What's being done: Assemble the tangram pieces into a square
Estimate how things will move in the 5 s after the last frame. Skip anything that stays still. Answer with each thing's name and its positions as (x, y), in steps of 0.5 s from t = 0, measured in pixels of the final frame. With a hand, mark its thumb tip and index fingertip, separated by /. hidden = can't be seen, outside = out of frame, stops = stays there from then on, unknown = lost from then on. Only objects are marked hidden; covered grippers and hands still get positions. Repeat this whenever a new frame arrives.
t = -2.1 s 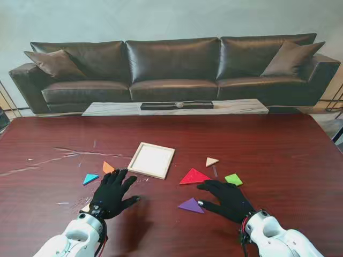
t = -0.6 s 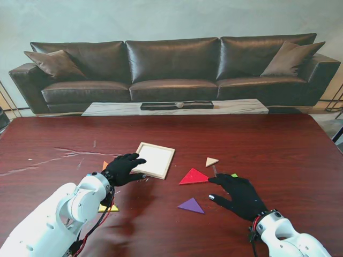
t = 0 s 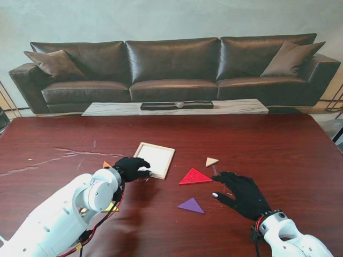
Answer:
square wooden tray: (152, 160) (152, 160) (151, 161) (151, 166) (149, 170) (148, 172) (147, 175) stops
left hand: (151, 173)/(149, 167) (152, 174)/(150, 168) (154, 177)/(152, 171) (157, 185)/(154, 177) (157, 192)/(153, 181) (157, 196)/(153, 185) (157, 200)/(152, 188) (153, 196)/(149, 183) (148, 189)/(144, 175) (143, 183)/(140, 167) (137, 189)/(133, 171)

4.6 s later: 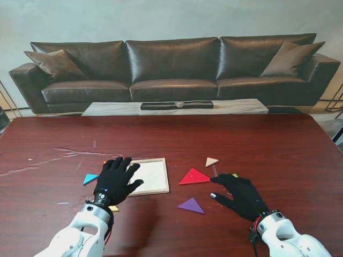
left hand: (143, 182)/(139, 165) (135, 191)/(131, 173) (129, 198)/(126, 179) stops
right hand: (211, 195)/(211, 179) (208, 188)/(207, 171) (204, 182)/(201, 165) (198, 182)/(190, 162) (195, 183)/(187, 164) (192, 183)/(184, 166) (192, 184)/(184, 168) (192, 185)/(185, 169) (192, 183)/(184, 169) stops

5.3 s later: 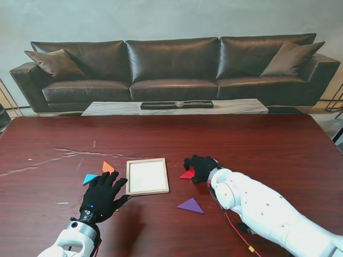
large red triangle: (196, 173) (196, 172) (196, 171) (197, 174) (199, 176) (200, 180) (193, 168) (172, 163) (155, 165) (148, 171) (145, 178)
right hand: (193, 180)/(186, 169) (193, 179)/(185, 168) (195, 178)/(184, 167) (196, 180)/(186, 172) (197, 182)/(189, 174) (199, 185)/(190, 178) (192, 176)/(184, 168) (170, 170)/(162, 162) (153, 171)/(146, 162) (147, 177)/(140, 169) (144, 184)/(136, 176)

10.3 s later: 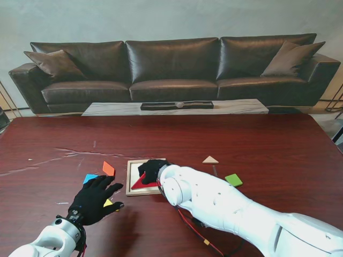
large red triangle: (147, 181) (147, 181) (147, 180) (146, 179) (146, 179) (147, 179) (148, 179) (148, 179) (150, 180) (152, 183) (153, 185)
robot's right hand: (147, 179) (146, 178) (146, 175) (146, 175) (147, 178) (144, 177) (143, 177) (141, 173) (144, 175) (147, 179) (149, 180)

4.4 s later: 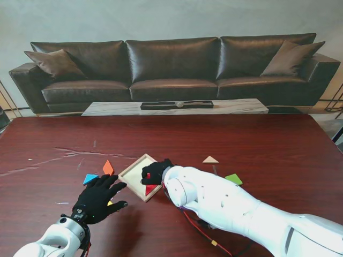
left hand: (127, 205)/(126, 185) (127, 205)/(126, 185) (128, 205)/(127, 185) (128, 204)/(127, 184) (129, 203)/(128, 183) (129, 201)/(128, 181) (128, 201)/(127, 180) (127, 205)/(127, 184) (119, 211)/(121, 191) (113, 214)/(116, 193) (113, 212)/(116, 192)
right hand: (141, 182)/(144, 177) (141, 181)/(146, 176) (140, 180)/(148, 175) (142, 167)/(149, 162) (163, 162)/(169, 154) (191, 171)/(195, 161) (192, 188)/(195, 174) (191, 195)/(194, 179) (194, 195)/(198, 180) (192, 198)/(192, 183) (193, 193)/(191, 181)

